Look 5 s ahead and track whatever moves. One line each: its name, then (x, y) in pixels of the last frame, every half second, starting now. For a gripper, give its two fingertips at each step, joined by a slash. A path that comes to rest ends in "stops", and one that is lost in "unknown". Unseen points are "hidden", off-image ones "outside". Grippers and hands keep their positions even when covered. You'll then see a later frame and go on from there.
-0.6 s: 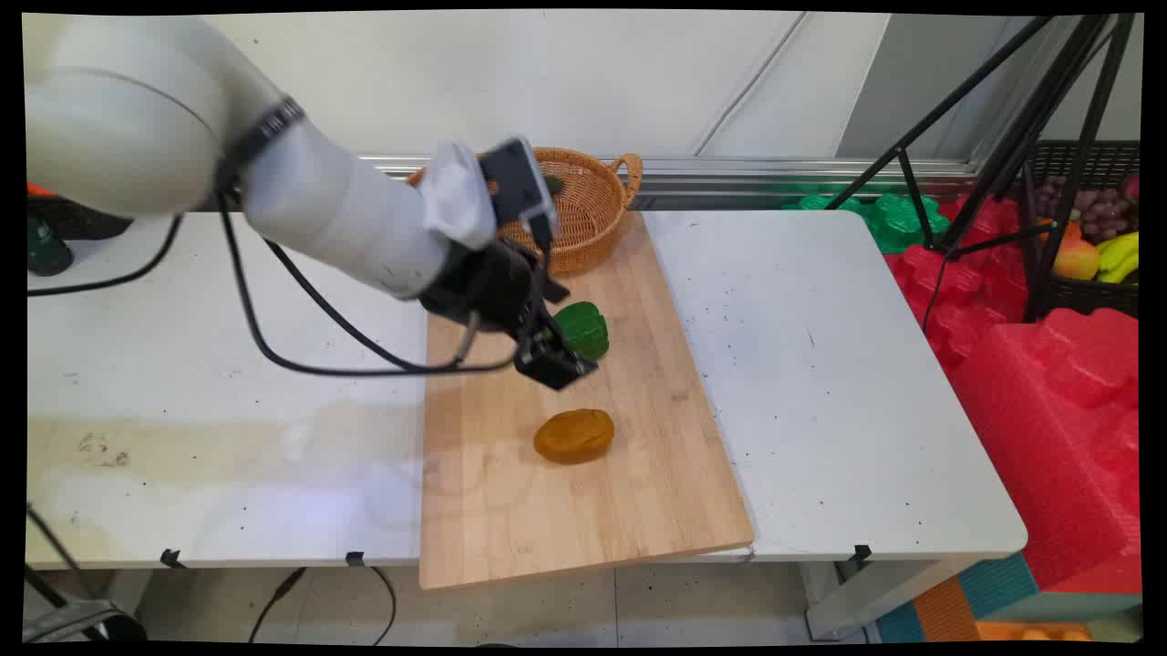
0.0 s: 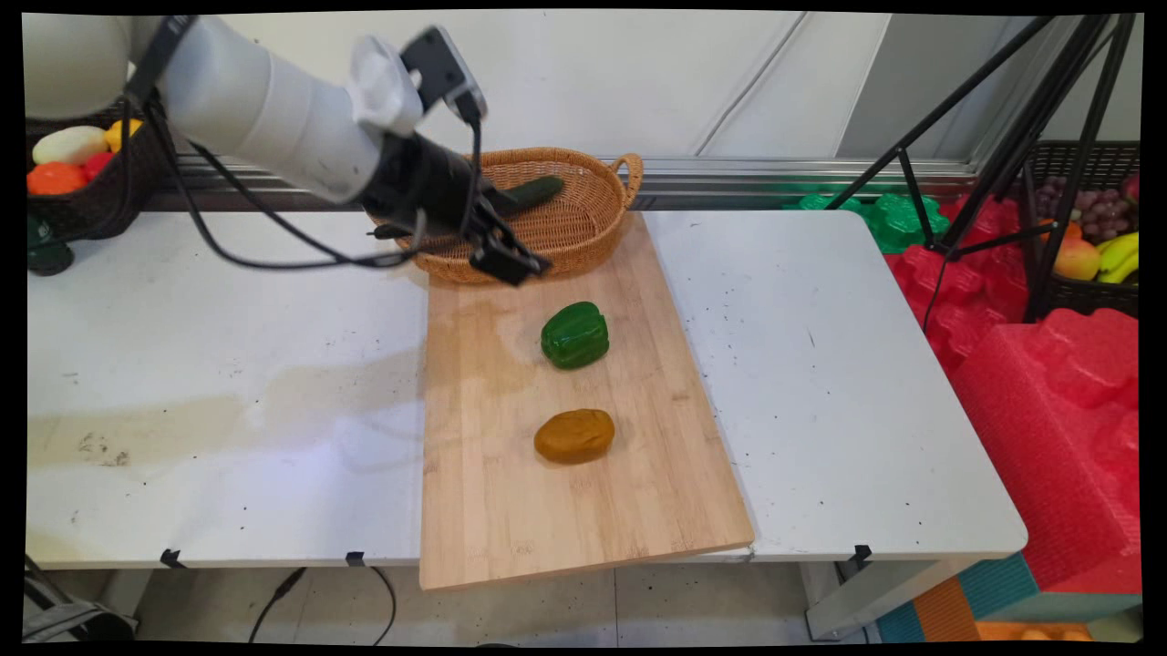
dark green cucumber: (470, 213) (470, 213) (470, 213) (470, 213) (470, 213) (470, 213) (472, 213) (474, 212) (476, 185) (474, 163) (474, 188)
black robot gripper: (518, 282)/(549, 266) (508, 235)/(533, 220) (497, 187)/(516, 174) (496, 193)/(508, 181) (494, 216)/(498, 200) (489, 236)/(488, 215) (482, 238)/(480, 216) (474, 231)/(472, 212) (469, 208)/(474, 190) (458, 195)/(473, 177) (450, 224)/(474, 204)

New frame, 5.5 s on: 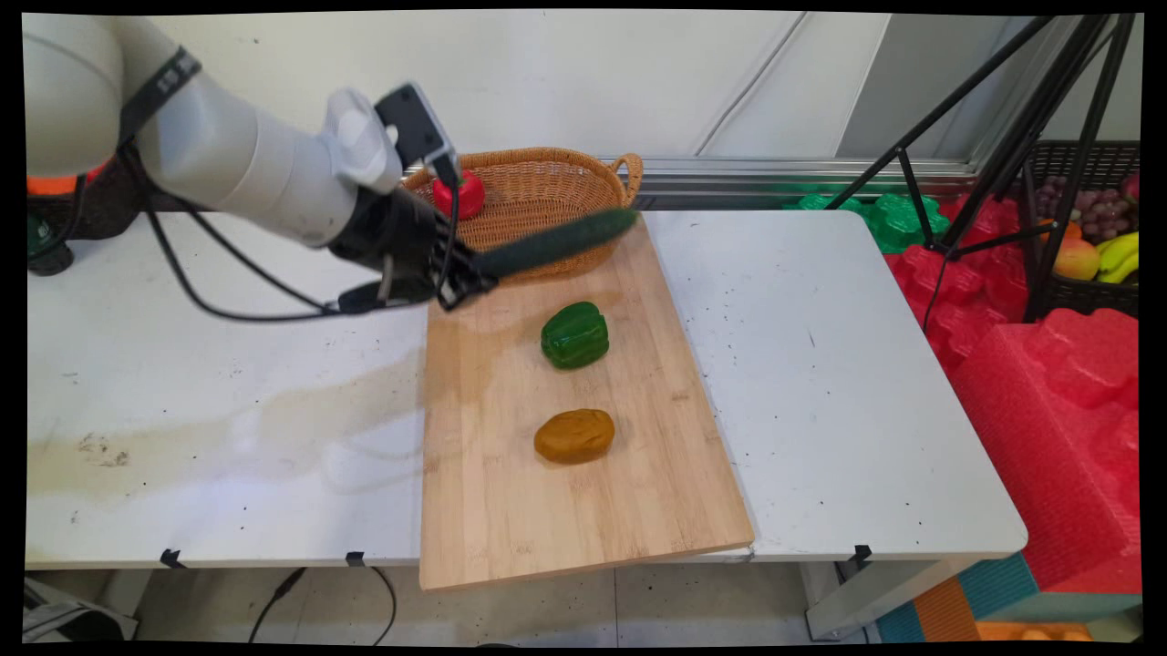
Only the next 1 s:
dark green cucumber: (489, 264) (504, 319) (526, 341)
black robot gripper: (456, 306)/(492, 281) (463, 368)/(506, 339) (485, 384)/(524, 360)

